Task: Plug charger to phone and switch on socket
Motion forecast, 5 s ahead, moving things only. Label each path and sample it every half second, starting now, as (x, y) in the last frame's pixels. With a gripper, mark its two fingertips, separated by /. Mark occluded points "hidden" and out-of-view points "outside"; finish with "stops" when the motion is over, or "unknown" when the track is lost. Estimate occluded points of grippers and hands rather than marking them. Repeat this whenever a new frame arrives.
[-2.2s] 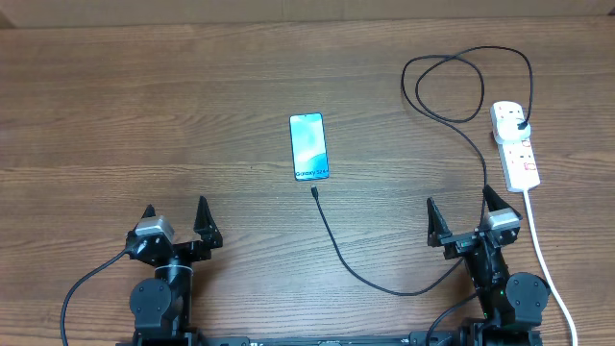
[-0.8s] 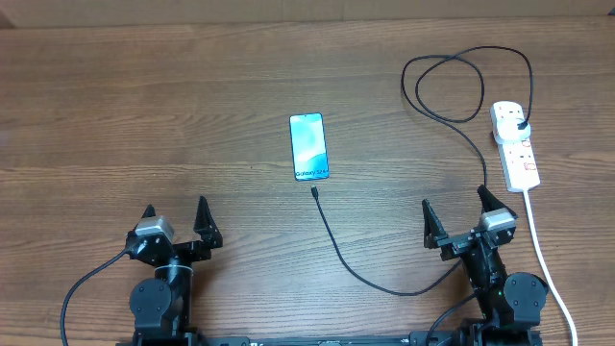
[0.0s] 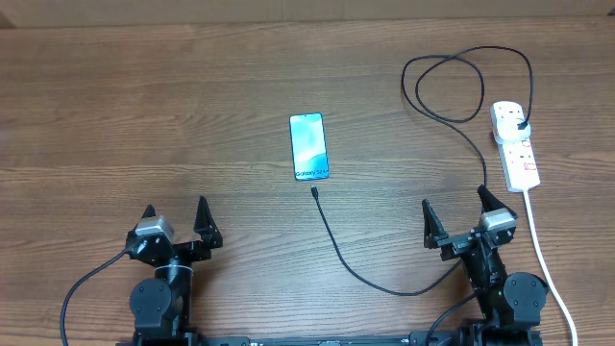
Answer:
robot's left gripper: (153, 208)/(201, 199) (152, 207)/(201, 198) (164, 215)/(213, 211) (162, 182)/(219, 180) (247, 158)/(298, 156) (288, 156)/(336, 147) (293, 152)/(337, 146) (291, 147)/(332, 144) (289, 149)/(330, 146) (289, 153)/(329, 150) (289, 155)/(329, 152)

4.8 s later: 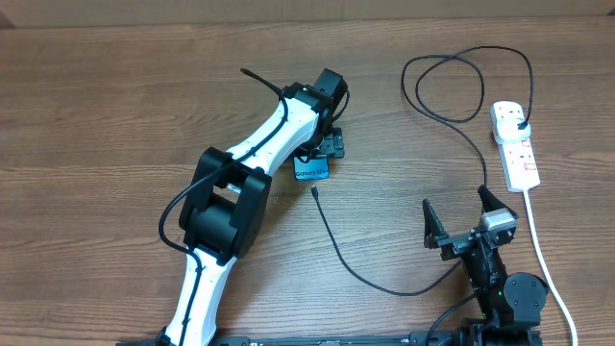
Galaxy smartphone with blue screen: (309, 146) (309, 148) (307, 151) (308, 150) (307, 150) (306, 150) (303, 154) (302, 155) (303, 156) (311, 159) (318, 148)
robot's left gripper: (288, 158)/(329, 155) (286, 161)/(325, 159) (285, 166)/(327, 169) (290, 150)/(331, 154) (284, 149)/(323, 152) (287, 150)/(323, 152) (284, 158)/(321, 157) (284, 158)/(320, 158) (285, 158)/(319, 156) (299, 166)/(327, 159) (306, 149)/(332, 139)
robot's right gripper: (427, 201)/(478, 187) (427, 201)/(478, 187) (427, 201)/(478, 187) (427, 201)/(478, 187) (427, 201)/(478, 187) (427, 201)/(478, 187) (427, 201)/(478, 187) (427, 201)/(478, 187) (427, 201)/(478, 187) (415, 208)/(463, 185) (433, 180)/(478, 169)

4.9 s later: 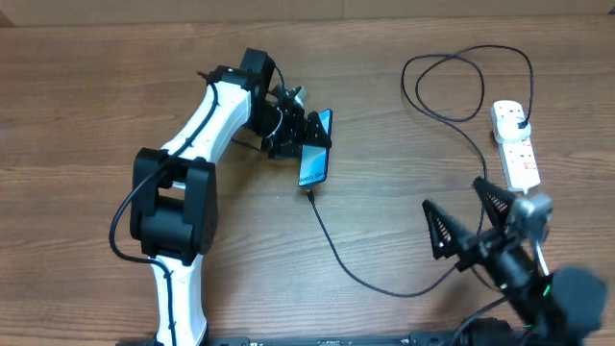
Galaxy smartphone with blue screen: (315, 148) (329, 148) (341, 152) (347, 174) (346, 176) (346, 176) (346, 176) (343, 171) (340, 166) (346, 167) (357, 165)
robot's left gripper: (304, 154)/(330, 145) (322, 151)/(347, 141) (329, 154)/(355, 144) (329, 149)/(354, 139) (305, 148)/(346, 151) (332, 154)/(374, 169) (330, 171)/(360, 184) (321, 168)/(355, 178) (323, 169)/(354, 168) (337, 171)/(366, 168) (342, 169)/(371, 164)
robot's right gripper: (428, 199)/(474, 179) (397, 151)/(422, 155) (330, 161)/(359, 167) (332, 159)/(345, 162) (384, 142)/(426, 160) (418, 143)/(460, 164) (418, 147)/(461, 168) (411, 158)/(451, 179) (389, 166)/(424, 184) (339, 178)/(368, 192) (341, 178)/(360, 188)

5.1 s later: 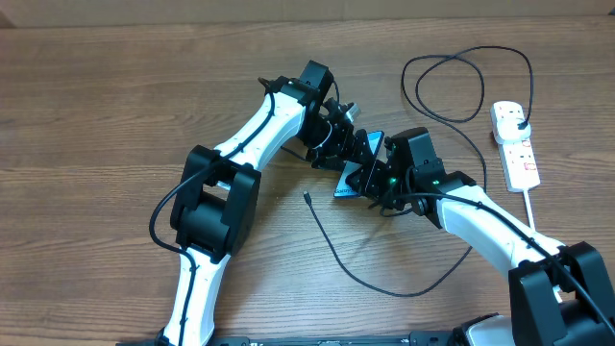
Galaxy smartphone with blue screen: (359, 164) (362, 155) (360, 132) (340, 111) (281, 100) (258, 103) (261, 104) (262, 104) (262, 104) (259, 101) (250, 103)
black charger cable plug: (307, 197) (307, 197) (307, 197) (307, 197) (307, 197) hidden hidden hidden hidden hidden (283, 188)
robot's left gripper: (347, 169)/(375, 164) (348, 167)/(380, 160) (370, 134)/(373, 131) (372, 118)/(373, 118) (271, 96)/(272, 96) (271, 106)/(271, 105) (271, 106)/(271, 105) (270, 103)/(271, 103) (270, 103)/(271, 103) (271, 95)/(271, 94) (267, 102)/(267, 102)
robot's right gripper: (349, 180)/(363, 187) (354, 178)/(354, 178) (353, 147)/(353, 147) (345, 148)/(353, 153) (327, 196)/(353, 195) (302, 210)/(323, 201) (307, 203)/(319, 197) (321, 202)/(330, 198) (314, 200)/(322, 197) (326, 208)/(326, 208) (279, 195)/(279, 195)

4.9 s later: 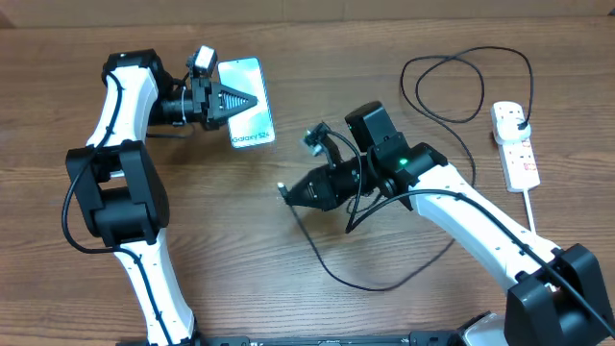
Galaxy smartphone with blue screen: (246, 103) (264, 103) (259, 108) (255, 112) (245, 101) (247, 96) (252, 95) (253, 94) (258, 94) (261, 91) (243, 83)
black charger cable plug: (283, 190) (283, 179) (271, 176) (258, 173) (256, 165) (258, 160) (261, 156) (265, 153) (267, 153) (267, 156) (266, 138)
robot's left gripper: (256, 99)/(256, 99) (275, 100)/(275, 100) (241, 112)/(241, 112) (265, 111)/(265, 111) (254, 97)/(254, 96) (262, 96)/(262, 96) (264, 92)/(264, 91) (264, 91)/(264, 91) (273, 93)/(273, 92) (273, 91)/(273, 91) (250, 80)/(250, 80)
robot's right gripper: (289, 199)/(289, 199) (288, 190)/(288, 190) (286, 203)/(286, 203) (262, 190)/(262, 190) (260, 177)/(260, 177) (262, 169)/(262, 169) (264, 169)/(264, 169) (265, 167)/(265, 167) (269, 167)/(269, 167) (269, 168)/(269, 168) (306, 195)/(306, 195)

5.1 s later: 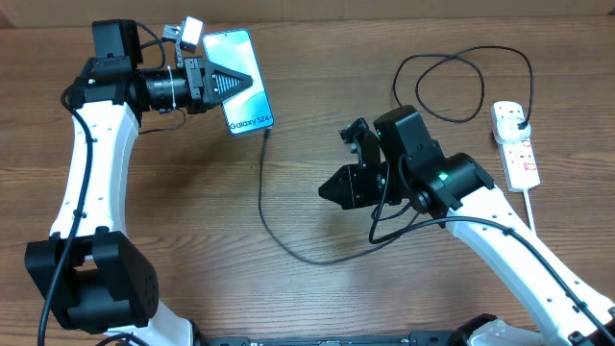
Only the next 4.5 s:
Galaxy smartphone with blue screen: (238, 82) (185, 84) (160, 86) (165, 107) (170, 128) (174, 144) (174, 144) (175, 142) (175, 140) (175, 136)
robot's left gripper: (249, 81)/(249, 80) (194, 81)/(194, 80) (163, 87)/(164, 86) (219, 145)/(220, 145) (187, 143)/(187, 142) (187, 142)/(187, 142) (187, 142)/(187, 142) (188, 139)/(188, 138) (188, 139)/(188, 138) (183, 123)/(183, 123)
robot's right gripper: (321, 193)/(321, 193) (305, 158)/(324, 158) (283, 139)/(309, 136) (266, 146)/(292, 143) (260, 149)/(283, 146) (293, 153)/(315, 153) (298, 146)/(307, 147) (305, 142)/(313, 144) (304, 147)/(310, 149) (314, 143)/(314, 143)

